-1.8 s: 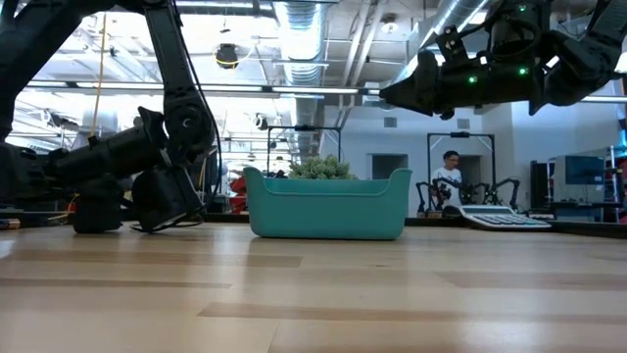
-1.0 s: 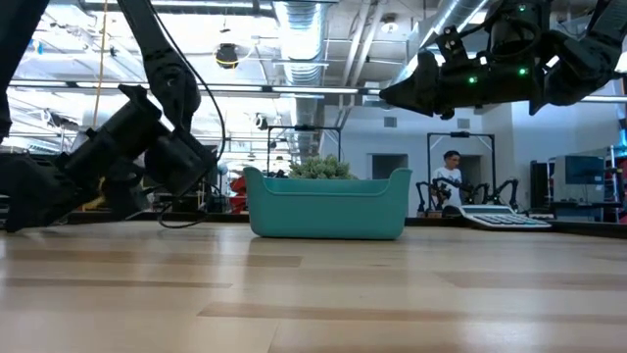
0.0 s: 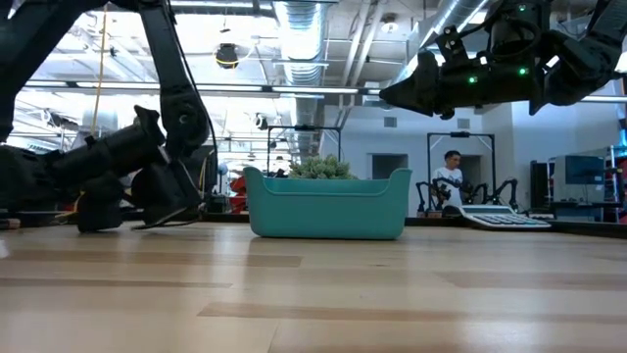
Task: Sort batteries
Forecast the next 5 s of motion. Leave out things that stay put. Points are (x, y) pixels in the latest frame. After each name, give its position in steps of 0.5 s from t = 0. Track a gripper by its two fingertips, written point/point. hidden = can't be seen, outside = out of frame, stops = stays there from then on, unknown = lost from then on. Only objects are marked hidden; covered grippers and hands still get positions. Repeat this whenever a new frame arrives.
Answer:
black and copper battery: (6, 224) (6, 224) (6, 224) hidden hidden hidden hidden hidden (52, 223) (80, 223) (137, 190)
robot's left gripper: outside (20, 221)/outside (15, 219)/outside (7, 216)/outside (20, 214)/outside (32, 222)/(11, 229) (61, 221)/(45, 229) (54, 221)/(41, 227) (51, 225)/(49, 227) (74, 224)/(71, 225) (139, 195)/(138, 196)

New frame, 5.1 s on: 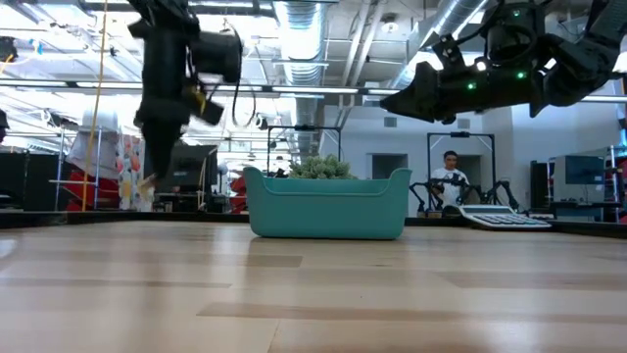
black and copper battery: (150, 181) (264, 99) (284, 83) (297, 74) hidden hidden hidden hidden hidden hidden hidden
robot's left gripper: (151, 183)/(151, 183) (257, 104)/(258, 102) (299, 58)/(300, 56) (295, 74)/(297, 64) (288, 59)/(288, 48) (225, 40)/(224, 39) (175, 79)/(175, 79) (165, 97)/(165, 97) (165, 99)/(165, 99) (163, 102)/(163, 102) (160, 111)/(160, 111)
robot's right gripper: (381, 103)/(389, 108) (381, 104)/(389, 109) (381, 104)/(389, 109) (381, 104)/(389, 109) (383, 81)/(390, 86) (440, 48)/(439, 49) (486, 50)/(485, 51) (504, 54)/(504, 54) (500, 65)/(500, 65) (496, 89)/(496, 89) (497, 90)/(495, 91)

